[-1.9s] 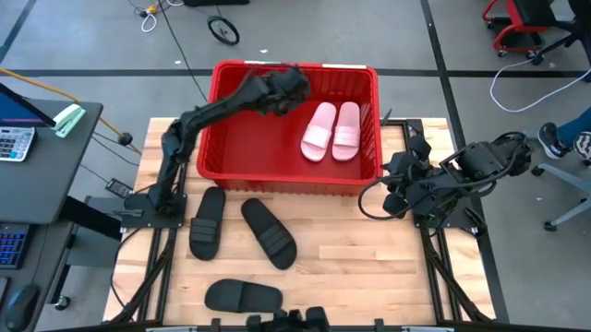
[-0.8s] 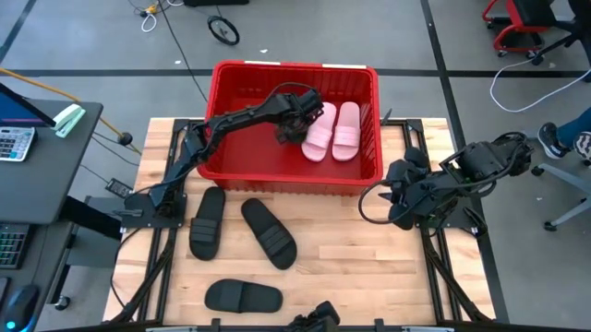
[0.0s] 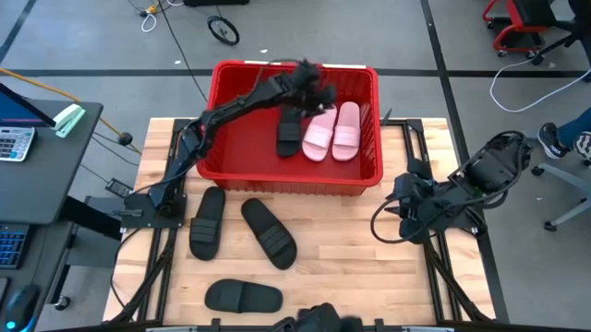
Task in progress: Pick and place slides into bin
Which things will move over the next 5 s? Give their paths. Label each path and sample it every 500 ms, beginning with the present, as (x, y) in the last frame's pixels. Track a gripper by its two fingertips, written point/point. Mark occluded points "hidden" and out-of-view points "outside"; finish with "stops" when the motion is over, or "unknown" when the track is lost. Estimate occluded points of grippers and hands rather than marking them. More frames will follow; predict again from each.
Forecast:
left gripper: (311, 115)/(325, 102) (330, 125)/(336, 118) (285, 196)/(289, 189) (273, 243)/(278, 235) (244, 296)/(254, 291) (240, 299)/(253, 293) (237, 301)/(253, 294) (237, 302)/(251, 296) (238, 303)/(250, 296) (240, 301)/(253, 295) (240, 301)/(255, 295)
right gripper: (386, 197)/(384, 209) (403, 224)/(401, 235) (388, 269)/(386, 278) (362, 271)/(362, 278) (349, 270)/(349, 277) (350, 275)/(350, 282) (351, 279)/(351, 287) (352, 285)/(353, 293) (354, 290)/(355, 299) (355, 292)/(356, 301) (358, 296)/(360, 304)

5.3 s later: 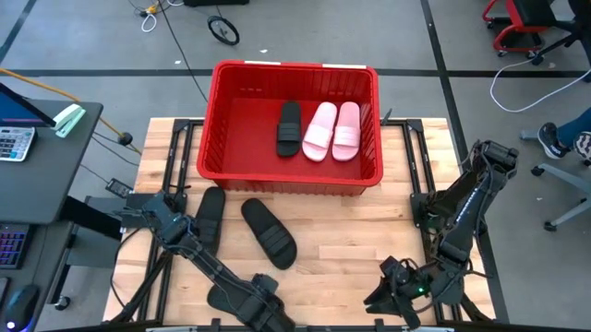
left gripper: (239, 302)/(255, 296) (240, 306)/(246, 297) (208, 260)/(211, 253) (195, 227)/(197, 222) (229, 255)/(230, 252) (238, 267)/(240, 264) (235, 270)/(237, 268) (231, 274)/(233, 271) (227, 278)/(230, 273) (219, 288)/(223, 282) (222, 290)/(226, 285)
right gripper: (364, 302)/(366, 310) (365, 302)/(367, 311) (356, 292)/(357, 300) (346, 279)/(347, 288) (343, 275)/(344, 283) (346, 278)/(346, 285) (346, 276)/(346, 284) (345, 274)/(345, 281) (344, 271)/(344, 279) stops

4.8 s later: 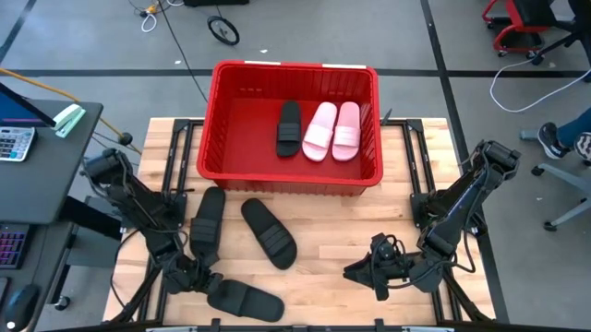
black slide sandal: (246, 301) (250, 299) (256, 259) (263, 192) (270, 125) (259, 120) (251, 94) (260, 98) (263, 120) (253, 125) (256, 129)
left gripper: (219, 292)/(223, 286) (226, 287)/(230, 283) (234, 254)/(238, 251) (243, 202)/(246, 201) (251, 149)/(255, 151) (248, 145)/(252, 146) (241, 118)/(246, 120) (249, 120)/(254, 123) (252, 134)/(256, 136) (248, 135)/(253, 137) (251, 137)/(258, 135)
right gripper: (344, 268)/(344, 276) (344, 267)/(344, 274) (352, 252)/(353, 259) (366, 227)/(368, 235) (380, 203)/(383, 211) (376, 207)/(379, 217) (376, 198)/(378, 207) (377, 193)/(378, 201) (377, 194)/(378, 202) (376, 194)/(377, 202) (374, 202)/(375, 211)

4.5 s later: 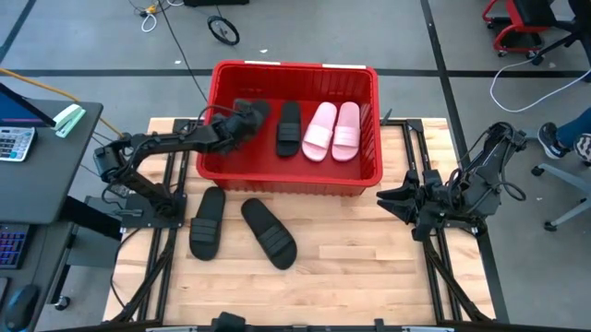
black slide sandal: (253, 125) (256, 129) (258, 134) stops
black slide sandal: (270, 233) (270, 233) (270, 233) (270, 233) (270, 233) (270, 233) (270, 233) (270, 233) (270, 219) (272, 184) (274, 149)
left gripper: (248, 135)/(253, 137) (251, 137)/(258, 135) (253, 140)/(262, 132) (266, 120)/(273, 110) (282, 130)/(287, 121) (285, 183)/(291, 175) (277, 201)/(285, 195) (268, 220)/(280, 214) (263, 218)/(276, 212) (265, 184)/(274, 178) (268, 150)/(273, 145)
right gripper: (376, 194)/(377, 202) (374, 202)/(375, 211) (371, 211)/(373, 220) (369, 218)/(371, 228) (369, 226)/(371, 235) (367, 231)/(369, 240) (361, 232)/(362, 241) (355, 234)/(354, 241) (357, 227)/(356, 234) (372, 207)/(373, 215) (387, 188)/(389, 196)

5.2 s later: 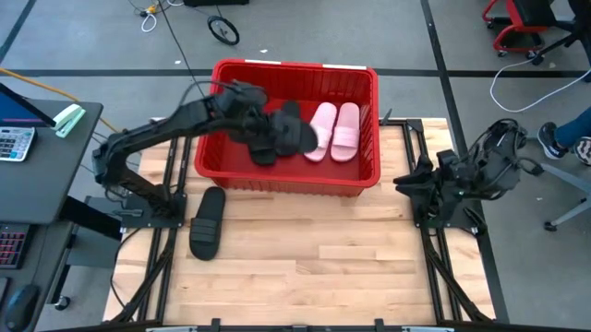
black slide sandal: (274, 135) (257, 159) stops
black slide sandal: (207, 224) (207, 224) (207, 224) (207, 224) (207, 224) (207, 224) (207, 224) (207, 224) (207, 227) (207, 234) (207, 241)
left gripper: (269, 136)/(272, 132) (256, 159)/(259, 153) (252, 161)/(259, 154) (251, 155)/(261, 144) (240, 150)/(252, 140) (228, 162)/(238, 155) (217, 175)/(225, 169) (206, 207)/(218, 205) (200, 231)/(215, 232) (201, 236)/(215, 237) (202, 240)/(214, 241)
right gripper: (392, 181)/(395, 188) (391, 184)/(392, 191) (388, 188)/(389, 196) (385, 193)/(386, 201) (370, 202)/(371, 210) (347, 216)/(349, 224) (324, 229)/(326, 237) stops

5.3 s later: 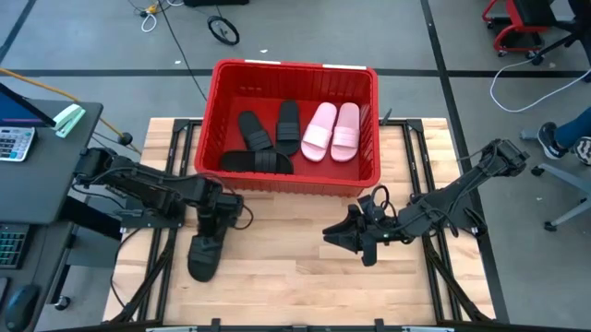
black slide sandal: (207, 245) (207, 245) (206, 250) (207, 256) (236, 263) (283, 179) (317, 148) (327, 163) (325, 170) stops
left gripper: (203, 243)/(214, 243) (204, 243)/(213, 243) (205, 246)/(211, 246) (204, 250)/(210, 251) (230, 257)/(236, 255) (274, 178)/(277, 174) (308, 149)/(310, 144) (320, 162)/(323, 157) (318, 169)/(323, 159) (301, 144)/(310, 135) (230, 138)/(238, 128)
right gripper: (323, 231)/(324, 239) (323, 231)/(324, 239) (323, 231)/(324, 239) (323, 232)/(324, 239) (338, 245)/(342, 253) (368, 222)/(375, 230) (382, 206)/(389, 215) (381, 207)/(388, 216) (380, 211)/(387, 220) (395, 204)/(402, 213) (405, 185)/(410, 195)

